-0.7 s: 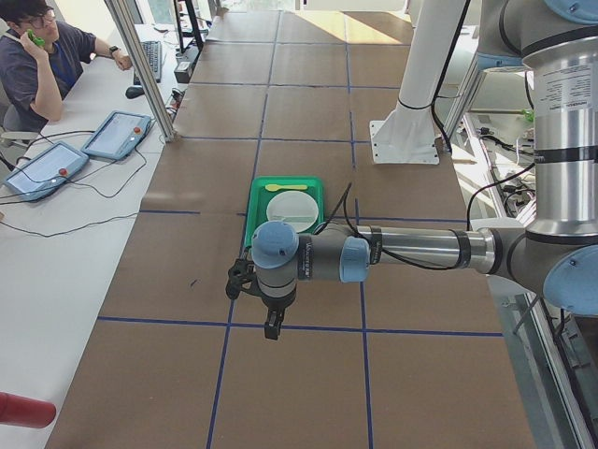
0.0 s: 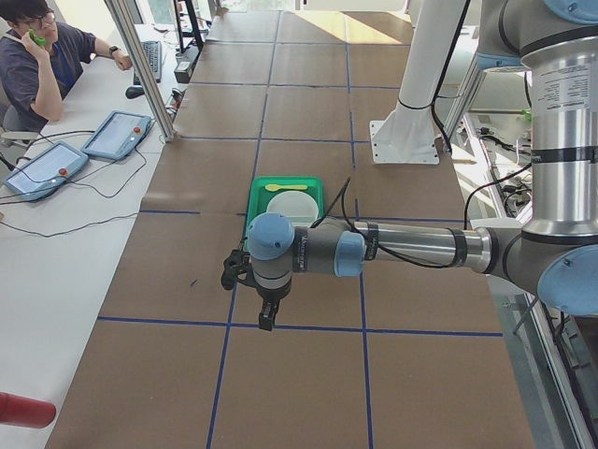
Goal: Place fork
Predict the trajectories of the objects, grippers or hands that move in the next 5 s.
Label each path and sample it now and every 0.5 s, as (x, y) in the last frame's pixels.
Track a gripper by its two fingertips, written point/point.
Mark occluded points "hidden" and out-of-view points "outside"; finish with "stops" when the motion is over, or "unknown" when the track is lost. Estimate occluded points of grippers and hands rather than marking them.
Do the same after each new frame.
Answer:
pale green plastic fork: (292, 219) (292, 219) (292, 219) (292, 219) (292, 219) (292, 219) (292, 219) (292, 219) (292, 218) (287, 218) (280, 230)
black robot gripper: (265, 329)/(266, 325) (270, 287)/(271, 283) (275, 245)/(276, 241) (283, 235)/(284, 231) (291, 227)/(291, 222) (295, 225)/(295, 219) (296, 225)/(297, 219) (297, 223)/(297, 219) (296, 220)/(296, 217) (292, 221)/(292, 217) (286, 234)/(286, 230)

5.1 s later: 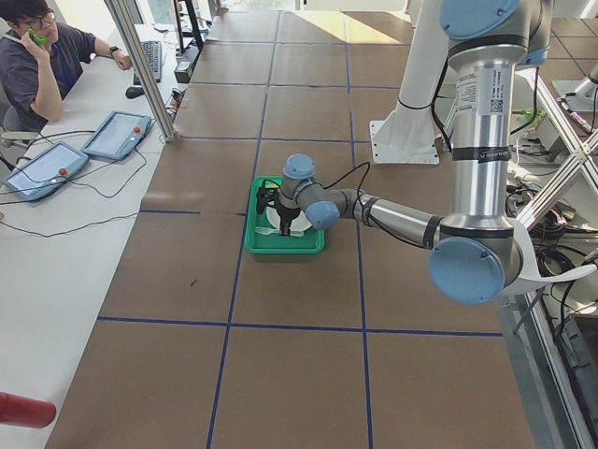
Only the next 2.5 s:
black robot gripper: (285, 236)/(285, 232) (282, 250)/(282, 246) (279, 265)/(279, 260) (275, 291)/(276, 287) (277, 314)/(278, 310) (278, 338)/(279, 333)

